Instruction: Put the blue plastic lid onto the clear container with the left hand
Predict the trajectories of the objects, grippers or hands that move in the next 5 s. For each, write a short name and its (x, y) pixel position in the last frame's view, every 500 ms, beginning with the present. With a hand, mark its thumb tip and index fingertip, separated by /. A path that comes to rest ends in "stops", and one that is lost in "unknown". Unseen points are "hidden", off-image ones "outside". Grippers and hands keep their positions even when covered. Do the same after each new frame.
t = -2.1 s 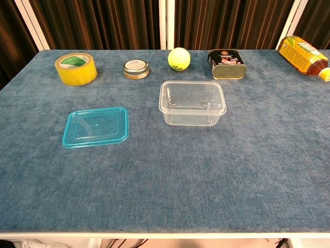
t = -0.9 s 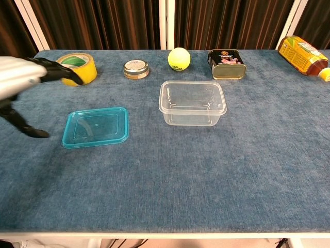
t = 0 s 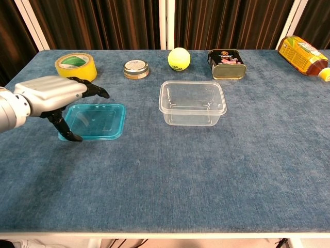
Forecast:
blue plastic lid: (93, 121) (88, 118) (88, 118) (88, 118) (88, 108) (115, 88) (164, 87) (187, 93) (188, 93) (175, 85) (190, 88)
left robot hand: (81, 139)/(109, 97) (76, 131)/(102, 86) (76, 137)/(103, 94) (76, 138)/(101, 100) (76, 129)/(101, 90) (102, 109)/(127, 68) (151, 109)/(176, 68) (176, 113)/(197, 74) (174, 113)/(199, 73) (162, 104)/(184, 67) (178, 106)/(201, 74)

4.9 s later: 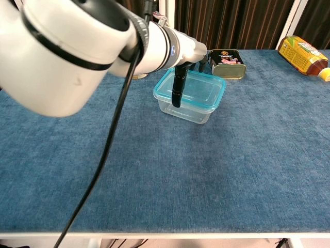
blue plastic lid: (190, 88) (191, 89) (190, 92) stops
left robot hand: (177, 107)/(201, 72) (181, 104)/(201, 81) (181, 109)/(200, 85) (174, 111)/(197, 83) (158, 118)/(187, 85) (148, 125)/(176, 94) (149, 129)/(176, 97) (169, 137)/(199, 104) (176, 142)/(208, 109) (163, 114)/(190, 76) outside

